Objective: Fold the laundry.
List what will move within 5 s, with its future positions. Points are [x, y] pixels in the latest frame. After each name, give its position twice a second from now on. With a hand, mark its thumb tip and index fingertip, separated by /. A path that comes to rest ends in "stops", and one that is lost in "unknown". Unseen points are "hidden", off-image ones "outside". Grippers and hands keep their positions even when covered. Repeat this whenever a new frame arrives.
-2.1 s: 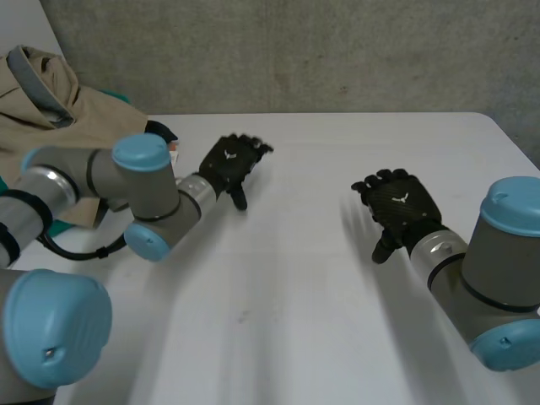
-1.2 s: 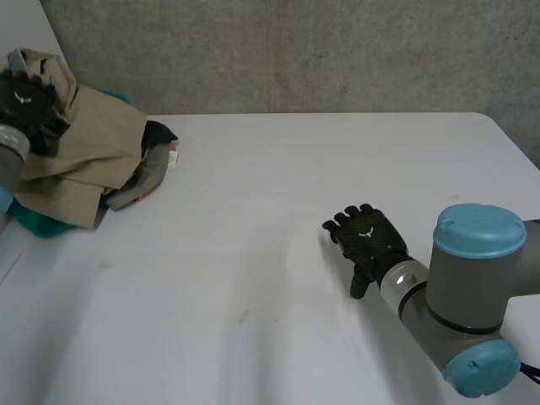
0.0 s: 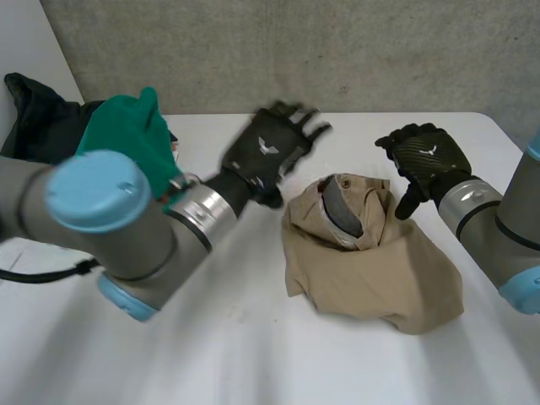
khaki shorts: [368, 255] [368, 255] [331, 187] [315, 207] [299, 226] [286, 240] [282, 228] [278, 216] [271, 208] [253, 214] [254, 215]
left robot hand: [277, 204]/[328, 127] [213, 247]/[229, 161] [243, 224]/[248, 149] [236, 228]/[249, 155] [229, 233]/[249, 162] [218, 230]/[243, 164] [192, 198]/[211, 148] [167, 166]/[179, 132] [151, 143]/[158, 115] [173, 157]/[179, 92] [225, 282]/[238, 227]
right robot hand: [401, 215]/[377, 143] [358, 256]/[296, 208] [346, 160]/[310, 125] [360, 197]/[323, 154] [374, 233]/[336, 183] [387, 253]/[349, 200] [395, 207]/[363, 165] [402, 162]/[376, 131] [401, 133]/[380, 111] [365, 176]/[348, 150] [373, 200]/[357, 172]

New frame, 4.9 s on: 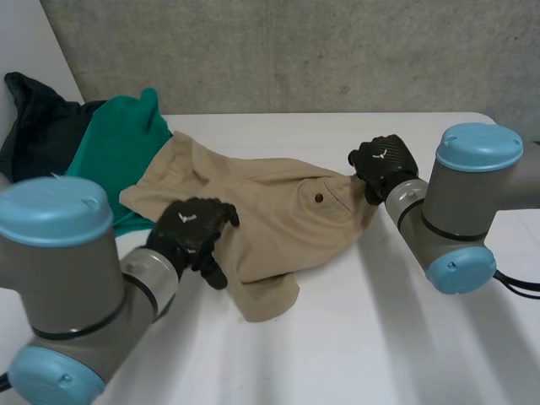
khaki shorts: [251, 214] [266, 218] [224, 93] [254, 160] [274, 211] [274, 209] [272, 197] [270, 186] [279, 217] [283, 215] [266, 78]
left robot hand: [221, 285]/[235, 224] [240, 267]/[246, 240] outside [137, 39]/[150, 16] [172, 157]/[181, 86] [214, 311]/[232, 273] [206, 269]/[222, 238] [198, 228]/[211, 202] [189, 174]/[200, 150] [179, 126]/[189, 101] [169, 103]/[179, 68]
right robot hand: [371, 199]/[355, 171] [382, 203]/[365, 175] outside [387, 81]/[375, 42] [370, 174]/[350, 109] [377, 285]/[356, 263] [365, 249]/[347, 228] [354, 213]/[337, 193] [373, 174]/[357, 152] [385, 136]/[369, 113] [370, 108]/[354, 81]

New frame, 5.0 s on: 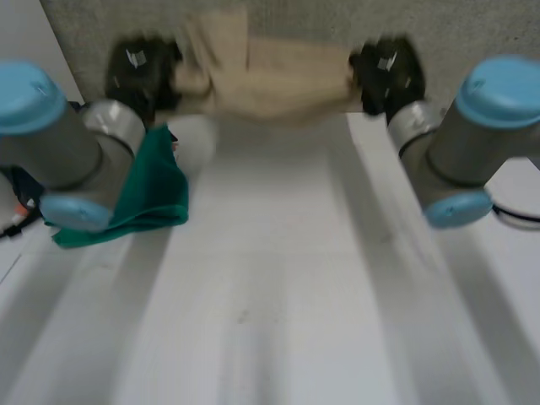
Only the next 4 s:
khaki shorts: [266, 78] [275, 185] [283, 272] [283, 272] [280, 271] [278, 270] [278, 270] [278, 270] [288, 296]
left robot hand: [169, 103]/[179, 68] [172, 227]/[207, 172] [184, 313]/[236, 247] [227, 249]/[267, 210] [192, 227]/[224, 197] [147, 247]/[181, 196] [168, 370]/[196, 316] [177, 369]/[201, 332] [164, 380]/[185, 346]
right robot hand: [370, 108]/[354, 81] [392, 224]/[368, 201] [407, 315]/[378, 296] [396, 310]/[367, 289] [392, 304]/[364, 282] [394, 298]/[363, 273] [393, 290]/[364, 261] [397, 297]/[369, 269] [425, 319]/[393, 295]

